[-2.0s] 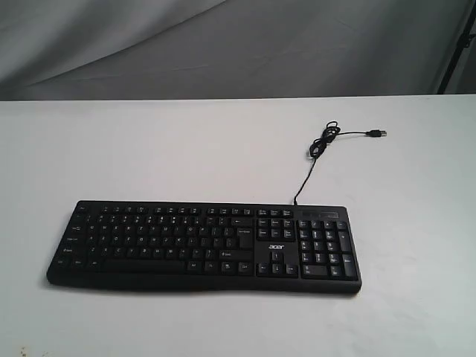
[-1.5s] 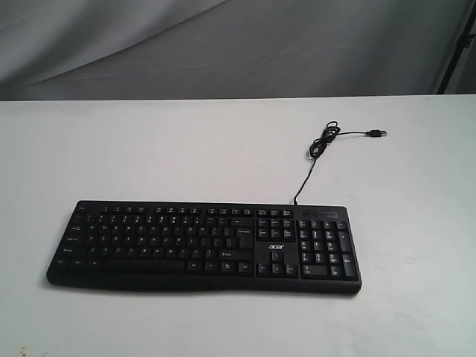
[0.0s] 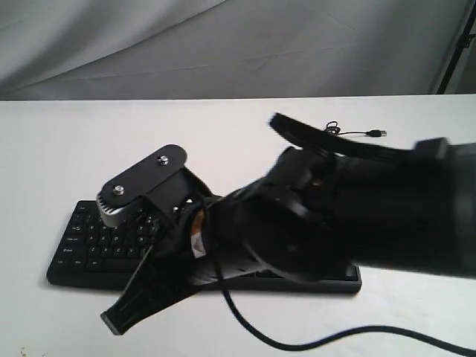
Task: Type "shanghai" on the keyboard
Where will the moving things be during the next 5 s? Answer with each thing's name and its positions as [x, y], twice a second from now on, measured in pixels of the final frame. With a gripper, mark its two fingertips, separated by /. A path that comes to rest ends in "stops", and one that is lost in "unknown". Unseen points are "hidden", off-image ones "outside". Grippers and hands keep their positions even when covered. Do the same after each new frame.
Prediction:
robot's right gripper: [151, 268]/[151, 268] [70, 236]/[70, 236] [89, 235]/[89, 235] [93, 232]/[93, 232] [96, 236]/[96, 236] [96, 236]/[96, 236] [108, 226]/[108, 226] [148, 234]/[148, 234] [147, 236]/[147, 236] [129, 223]/[129, 223] [84, 233]/[84, 233]

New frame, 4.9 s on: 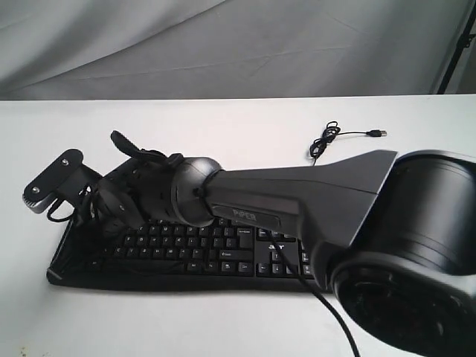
robot's right gripper: [84, 233]/[84, 233] [84, 234]/[84, 234] [84, 235]/[84, 235] [86, 238]/[86, 238] [85, 237]/[85, 237] [130, 227]/[130, 227] [154, 245]/[154, 245] [155, 248]/[155, 248] [136, 223]/[136, 223] [139, 234]/[139, 234] [139, 237]/[139, 237]

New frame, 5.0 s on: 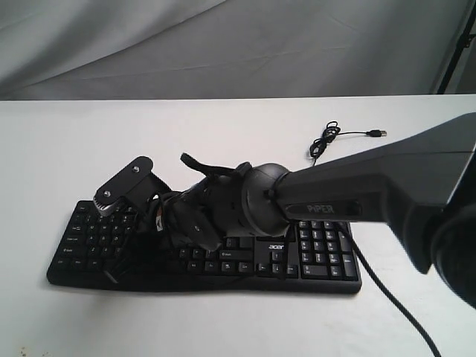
robot's right gripper: [139, 237]/[139, 237] [138, 233]/[138, 233] [148, 236]/[148, 236] [150, 233]/[150, 233] [152, 237]/[152, 237] [153, 236]/[153, 236] [85, 224]/[85, 224] [84, 232]/[84, 232] [85, 236]/[85, 236] [86, 237]/[86, 237] [170, 225]/[170, 225]

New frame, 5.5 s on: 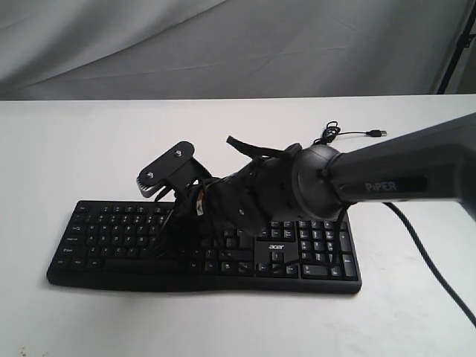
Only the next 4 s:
robot's right gripper: [174, 223]/[174, 223] [175, 225]/[175, 225] [176, 225]/[176, 225] [181, 256]/[181, 256] [276, 303]/[276, 303] [434, 201]/[434, 201] outside outside outside

